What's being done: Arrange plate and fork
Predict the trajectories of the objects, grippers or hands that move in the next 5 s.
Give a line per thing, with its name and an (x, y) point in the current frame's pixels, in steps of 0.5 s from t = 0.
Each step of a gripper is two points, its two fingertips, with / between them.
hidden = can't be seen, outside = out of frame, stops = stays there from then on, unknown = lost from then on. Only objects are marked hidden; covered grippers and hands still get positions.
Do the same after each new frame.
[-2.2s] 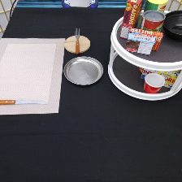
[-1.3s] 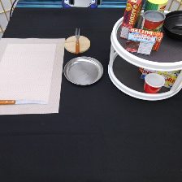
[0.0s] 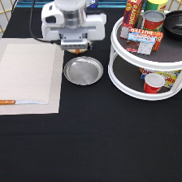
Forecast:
round metal plate: (83, 71) (83, 71) (83, 71) (83, 70) (84, 69) (80, 68) (75, 73) (68, 76) (58, 77) (50, 77) (42, 76)
gripper: (65, 49)/(86, 49) (68, 61)/(87, 61) (70, 66)/(89, 65) (71, 69)/(89, 68) (71, 71)/(89, 70) (69, 74)/(88, 73) (64, 75)/(83, 75) (57, 75)/(76, 76) (47, 76)/(66, 78) (37, 77)/(55, 79) (28, 78)/(47, 78)

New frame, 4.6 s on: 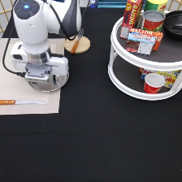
round metal plate: (48, 77) (41, 76) (32, 74) (25, 72) stops
gripper: (35, 77)/(54, 79) (26, 78)/(46, 78) (18, 76)/(38, 76) (11, 74)/(31, 74) (12, 73)/(31, 73) (16, 68)/(37, 67) (20, 56)/(42, 55) (22, 52)/(44, 51) (29, 38)/(51, 36) (46, 31)/(67, 29) (56, 33)/(77, 31)

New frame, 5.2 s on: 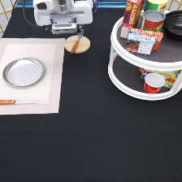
fork with wooden handle: (77, 42) (77, 42) (77, 42) (77, 42) (77, 42) (79, 42) (78, 42) (75, 39) (71, 33) (62, 34) (52, 35)
round wooden coaster: (77, 44) (77, 44) (77, 44) (77, 44) (77, 44) (79, 45) (82, 45) stops
gripper: (57, 34)/(77, 33) (60, 36)/(78, 35) (66, 37)/(83, 36) (68, 39)/(85, 39) (69, 41)/(85, 42) (69, 42)/(84, 43) (73, 42)/(80, 43) (75, 42)/(77, 42) (70, 34)/(73, 34) (60, 35)/(63, 36) (50, 37)/(52, 37)

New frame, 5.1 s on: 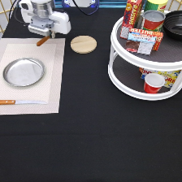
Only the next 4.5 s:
fork with wooden handle: (50, 36) (39, 34) (34, 34) (34, 36) (33, 39) (30, 44) (31, 45) (33, 47) stops
gripper: (48, 36)/(50, 37) (37, 34)/(39, 35) (33, 34)/(34, 35) (34, 35)/(35, 37) (34, 39)/(34, 40) (29, 44)/(30, 46) (30, 45)/(30, 47) (32, 44)/(33, 50) (31, 37)/(32, 49) (38, 19)/(40, 30)

